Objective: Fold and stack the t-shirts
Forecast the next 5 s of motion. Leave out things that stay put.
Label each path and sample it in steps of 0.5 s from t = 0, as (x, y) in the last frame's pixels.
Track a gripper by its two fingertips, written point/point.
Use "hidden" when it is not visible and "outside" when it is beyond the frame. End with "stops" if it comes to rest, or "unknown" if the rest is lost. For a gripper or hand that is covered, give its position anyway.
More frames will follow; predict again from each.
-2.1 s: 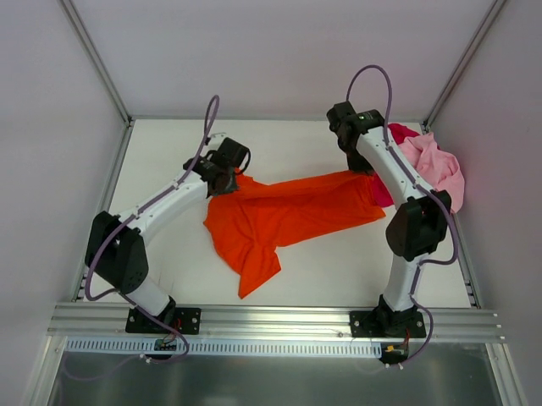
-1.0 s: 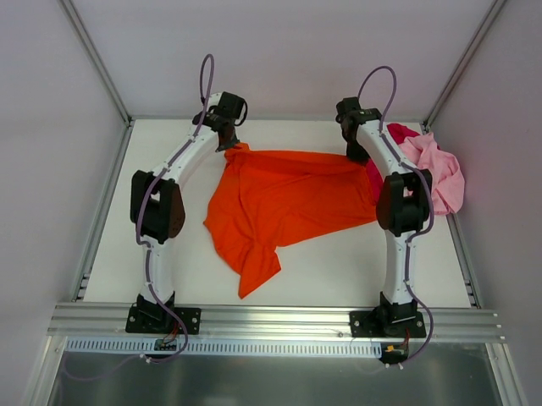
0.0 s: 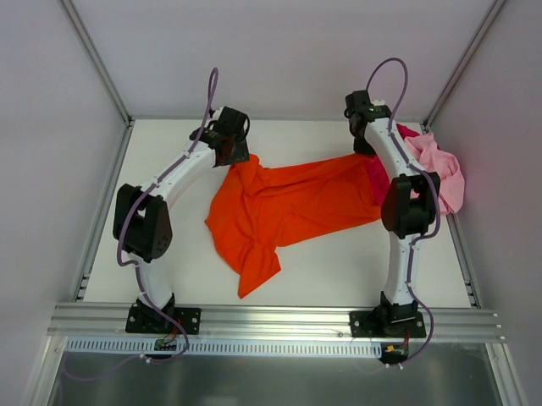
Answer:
robot's left gripper: (221, 163)/(241, 159) (241, 164)/(258, 162) (249, 161)/(257, 161) (244, 168)/(260, 168) (249, 168)/(250, 168) (238, 164)/(256, 165) (240, 159)/(258, 159) (242, 163)/(257, 162) (244, 160)/(256, 160) (249, 158)/(250, 158) (243, 144)/(243, 144)
robot's right gripper: (373, 156)/(373, 156) (362, 161)/(362, 161) (351, 166)/(351, 166) (352, 163)/(352, 163) (352, 161)/(353, 161) (352, 161)/(352, 161) (350, 166)/(350, 166) (348, 168)/(348, 168) (339, 172)/(339, 172) stops

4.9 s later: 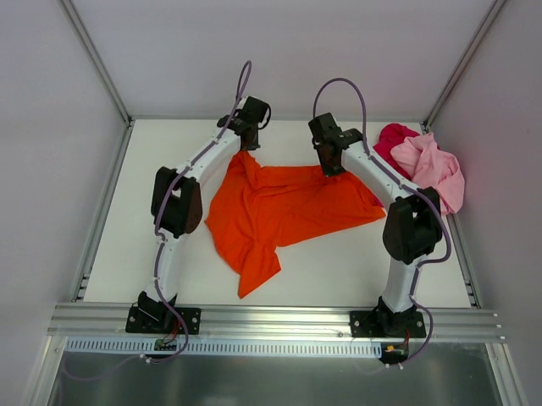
orange t-shirt: (279, 209) (279, 209) (279, 200) (279, 193) (279, 190) (281, 190) (282, 195) (283, 205) stops
robot's left gripper: (243, 147)/(246, 147) (234, 146)/(235, 146) (210, 121)/(211, 120) (196, 122)/(197, 122) (192, 115)/(193, 115) (195, 106)/(196, 106) (207, 135)/(208, 135) (225, 164)/(226, 164) (221, 166)/(222, 166) (215, 181)/(216, 181) (212, 187)/(213, 187)
robot's right gripper: (336, 173)/(336, 173) (341, 170)/(341, 170) (366, 141)/(367, 141) (381, 139)/(381, 139) (387, 136)/(387, 136) (387, 128)/(387, 128) (381, 146)/(381, 146) (370, 150)/(371, 150) (374, 168)/(374, 168) (363, 184)/(363, 184) (377, 184)/(377, 184)

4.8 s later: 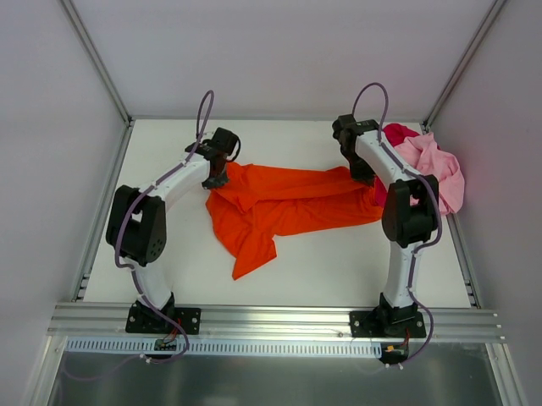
robot's left gripper: (212, 187)/(213, 186) (211, 157)/(212, 157) (213, 153)/(213, 152) (209, 172)/(209, 172) (209, 181)/(209, 181) (197, 191)/(222, 186) (202, 179)/(226, 174) (201, 210)/(225, 205) (222, 171)/(245, 166) (235, 193)/(255, 189) (230, 207)/(251, 203)
robot's right gripper: (373, 185)/(373, 185) (373, 154)/(373, 154) (371, 168)/(371, 168) (371, 178)/(371, 178) (372, 182)/(372, 182) (360, 183)/(385, 181) (359, 183)/(381, 182) (367, 210)/(390, 209) (363, 208)/(385, 208) (364, 200)/(386, 200) (368, 186)/(392, 187)

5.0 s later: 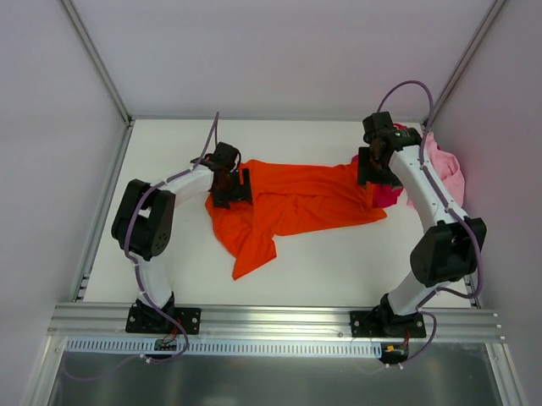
orange t-shirt: (281, 206) (275, 206) (268, 206) (266, 206) (266, 206) (266, 206) (266, 206) (261, 207) (253, 209) stops
robot's left gripper: (230, 207)/(251, 203) (220, 209)/(240, 203) (201, 210)/(220, 201) (187, 213)/(207, 204) (179, 212)/(199, 203) (209, 162)/(229, 154) (227, 191)/(245, 185) (220, 201)/(238, 194) (204, 206)/(222, 195) (214, 180)/(235, 169) (210, 169)/(232, 160)
robot's right gripper: (367, 187)/(391, 188) (369, 187)/(393, 188) (367, 188)/(391, 189) (358, 177)/(382, 179) (357, 170)/(380, 172) (355, 170)/(378, 172) (357, 170)/(380, 172) (362, 165)/(387, 168) (359, 166)/(385, 169) (325, 173)/(344, 180) (333, 161)/(353, 166)

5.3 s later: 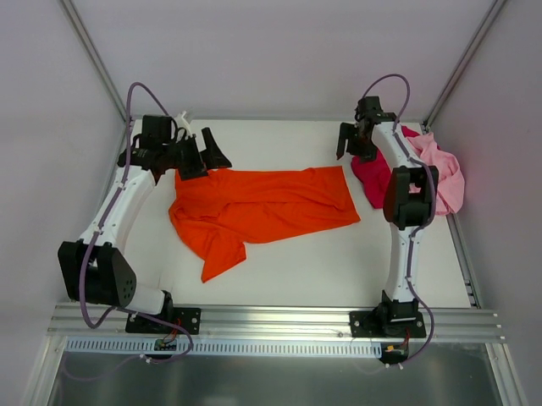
robot's left gripper: (208, 173)/(231, 164) (205, 182)/(228, 174) (204, 185)/(227, 177) (203, 192)/(226, 184) (195, 236)/(222, 227) (194, 260)/(220, 247) (200, 270)/(225, 256) (201, 276)/(224, 263) (202, 276)/(223, 264) (201, 275)/(219, 265) (197, 273)/(221, 260)
robot's right gripper: (339, 158)/(360, 162) (357, 173)/(378, 177) (409, 191)/(432, 192) (403, 186)/(427, 193) (347, 208)/(372, 210) (343, 212)/(367, 213) (340, 211)/(363, 212) (340, 207)/(363, 208) (339, 213)/(360, 214) (344, 216)/(361, 216) (349, 215)/(360, 216)

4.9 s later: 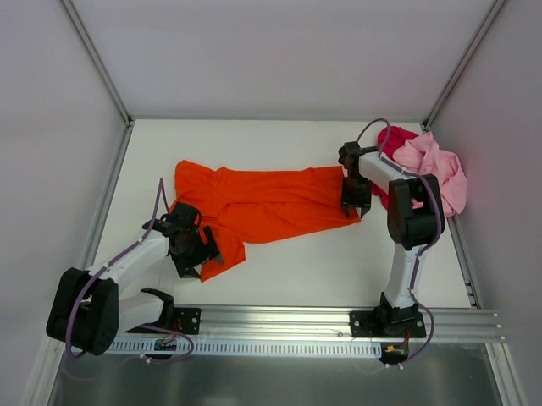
orange t-shirt: (251, 210) (251, 210) (251, 210) (251, 210) (251, 210) (251, 210) (251, 210) (251, 210) (251, 208) (252, 200) (250, 194)
robot's left gripper: (199, 275)/(222, 262) (197, 234)/(223, 221) (178, 237)/(205, 225) (173, 241)/(200, 229) (176, 239)/(202, 227) (181, 241)/(201, 231) (181, 243)/(202, 233) (187, 242)/(197, 236) (192, 238)/(193, 237) (184, 204)/(185, 203) (170, 200)/(171, 199)
robot's right gripper: (349, 215)/(361, 216) (349, 215)/(360, 216) (349, 216)/(360, 216) (349, 216)/(360, 216) (351, 218)/(362, 219) (353, 216)/(363, 217) (349, 217)/(359, 218) (350, 219)/(352, 219) (351, 213)/(351, 213) (353, 194)/(353, 194) (362, 193)/(362, 193)

